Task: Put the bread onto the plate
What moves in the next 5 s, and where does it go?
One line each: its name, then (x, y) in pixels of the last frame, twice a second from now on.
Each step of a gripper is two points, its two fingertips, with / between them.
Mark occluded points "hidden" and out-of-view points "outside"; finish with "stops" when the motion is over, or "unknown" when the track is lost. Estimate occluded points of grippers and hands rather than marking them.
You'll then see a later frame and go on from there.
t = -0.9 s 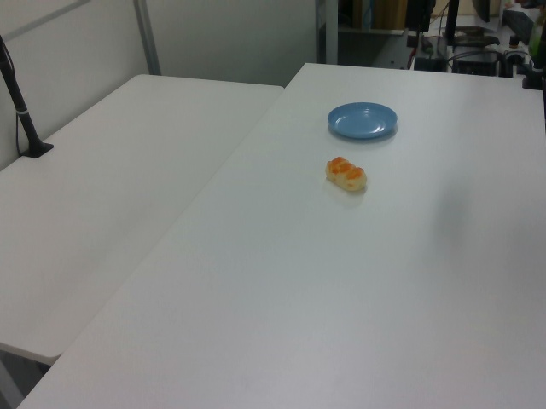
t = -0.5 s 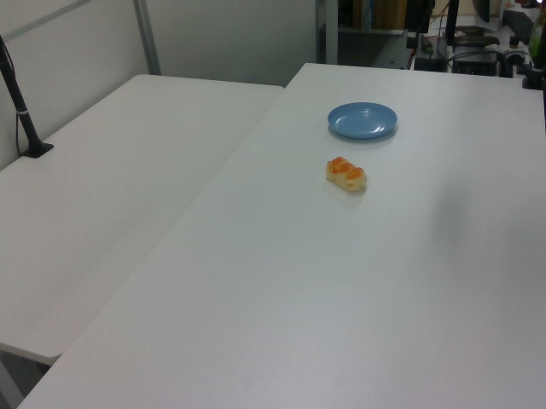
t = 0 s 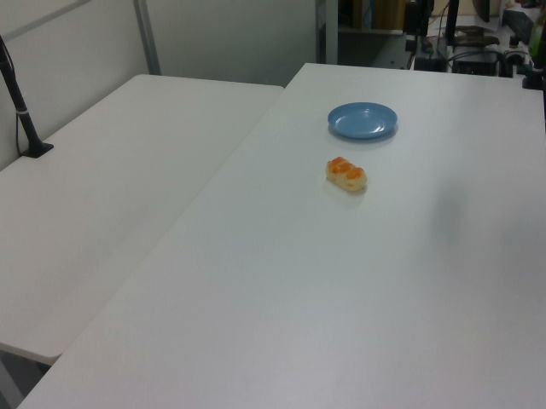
golden bread roll: (346, 174) (346, 174) (346, 174) (346, 174) (346, 174) (346, 174) (346, 174) (346, 174) (346, 174) (348, 174) (344, 153)
gripper: (421, 37)/(411, 51) (421, 37)/(410, 51) (421, 38)/(410, 52) (419, 36)/(409, 50) (419, 29)/(408, 42) (417, 33)/(406, 47) (390, 74)/(381, 92) (364, 130)/(344, 147) (359, 155)/(336, 171) (360, 171)/(342, 186) (351, 165)/(344, 170)

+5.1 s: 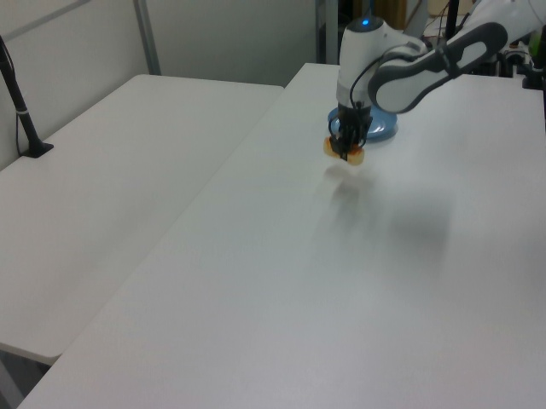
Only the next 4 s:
golden bread roll: (344, 149) (370, 90) (373, 97) (370, 110) (369, 118) stops
gripper: (351, 158)/(344, 163) (374, 98)/(370, 103) (382, 95)/(380, 99) (375, 115)/(372, 120) (378, 104)/(370, 120) (387, 65)/(371, 79) (413, 29)/(388, 38) (417, 33)/(395, 44) (415, 42)/(405, 59)

